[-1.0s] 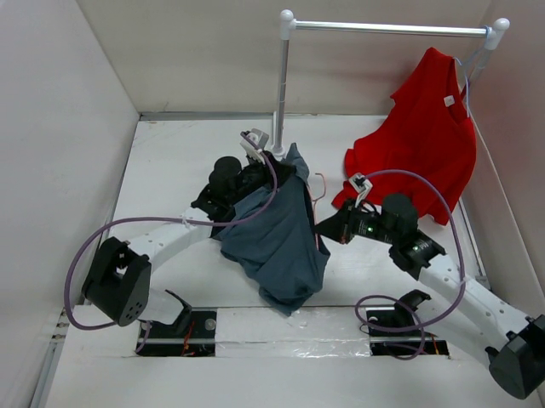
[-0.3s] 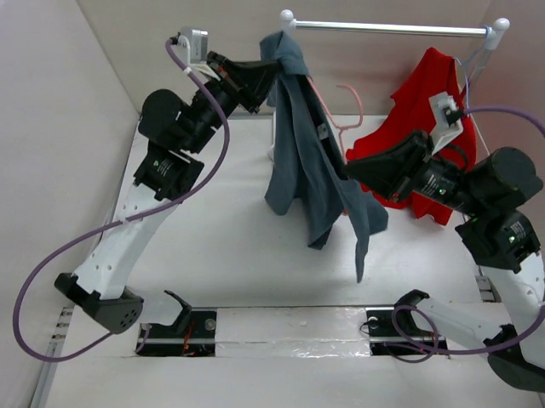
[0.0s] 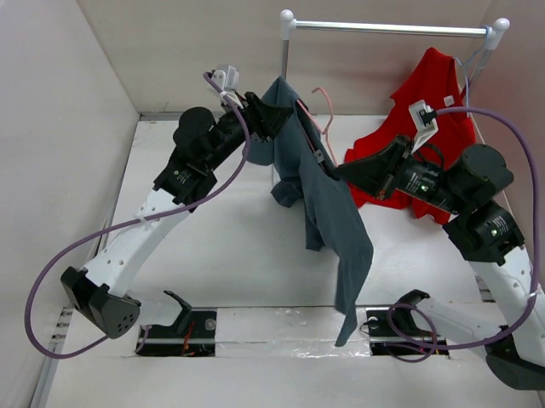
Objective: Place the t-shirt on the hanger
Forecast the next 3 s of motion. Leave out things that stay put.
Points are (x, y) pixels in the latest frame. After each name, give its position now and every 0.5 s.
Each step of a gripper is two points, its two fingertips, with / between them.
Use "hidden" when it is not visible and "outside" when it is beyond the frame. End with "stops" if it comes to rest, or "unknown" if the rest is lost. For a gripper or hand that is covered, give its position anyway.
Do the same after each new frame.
blue-gray t-shirt: (320, 196) (344, 181) (368, 157) (384, 140) (390, 144) (396, 149) (399, 151)
pink hanger: (319, 139) (368, 115) (409, 82) (437, 59) (440, 66) (444, 73) (446, 76)
robot's left gripper: (280, 106)/(291, 107) (265, 143)/(277, 145) (260, 188)/(270, 190) (265, 194)/(274, 197) (266, 194)/(275, 197) (265, 194)/(275, 197) (259, 190)/(270, 193)
robot's right gripper: (335, 168)/(335, 168) (373, 139)/(373, 139) (416, 106)/(416, 106) (440, 67)/(440, 67) (452, 73)/(452, 73) (440, 89)/(452, 102) (427, 107)/(450, 108)

